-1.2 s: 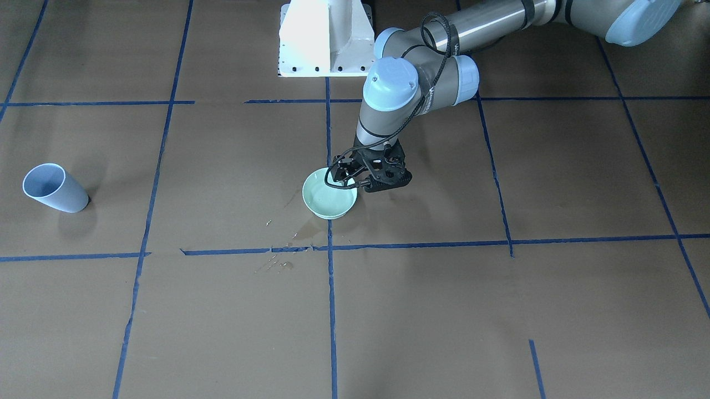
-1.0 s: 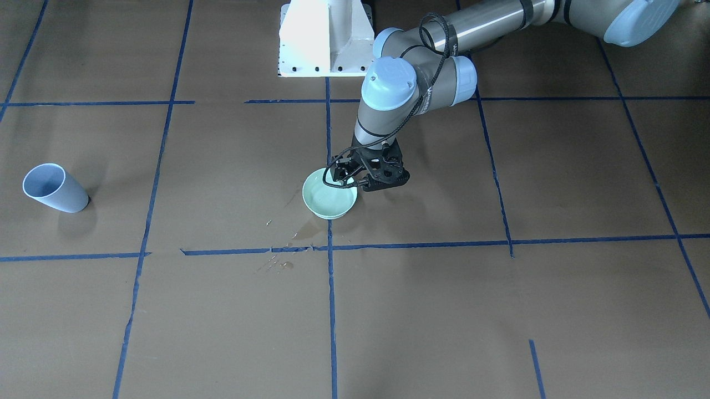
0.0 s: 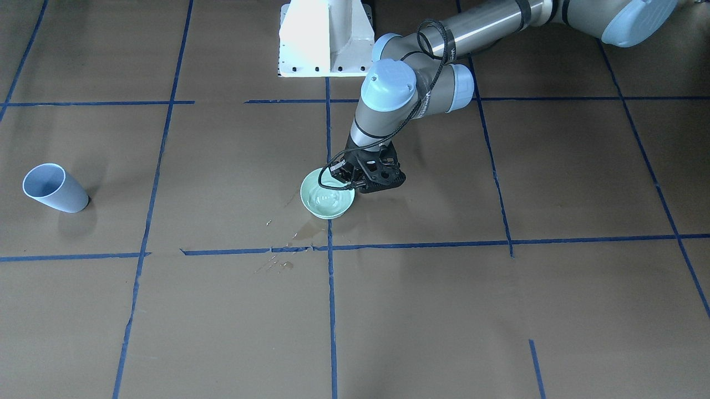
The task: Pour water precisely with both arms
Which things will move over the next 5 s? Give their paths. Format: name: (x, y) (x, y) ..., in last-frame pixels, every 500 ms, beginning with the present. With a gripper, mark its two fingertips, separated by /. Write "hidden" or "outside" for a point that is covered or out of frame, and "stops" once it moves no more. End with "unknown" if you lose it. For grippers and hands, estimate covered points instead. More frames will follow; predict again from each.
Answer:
pale green bowl: (327, 194) (331, 200) (359, 200) (416, 193) (517, 180) (580, 172) (606, 169) (608, 173) (603, 178) (599, 183) (590, 183)
robot's left gripper: (353, 187)/(347, 188) (352, 190)/(352, 191) (370, 197)/(369, 197) (437, 188)/(436, 188) (540, 180)/(540, 180) (617, 165)/(616, 165) (634, 167)/(633, 167) (634, 173)/(634, 173) (633, 181)/(632, 181) (621, 182)/(620, 182) (608, 181)/(608, 181)

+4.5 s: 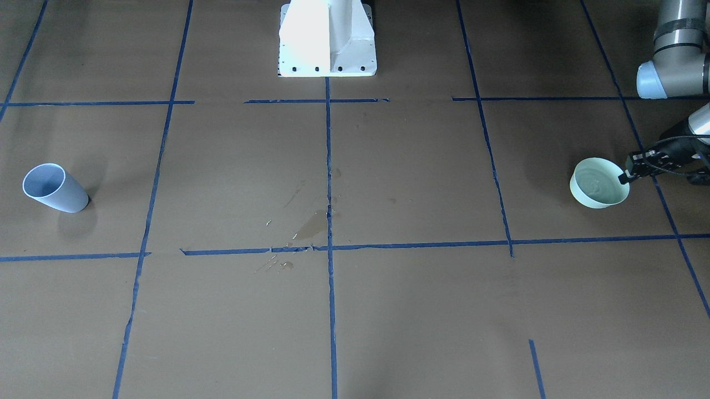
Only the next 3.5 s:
pale green bowl: (599, 183) (591, 183) (582, 184) stops
robot's left gripper: (622, 182)/(621, 182) (609, 181)/(608, 181) (605, 180)/(600, 180) (604, 180)/(593, 179) (651, 177)/(618, 170) outside/(683, 154) outside outside

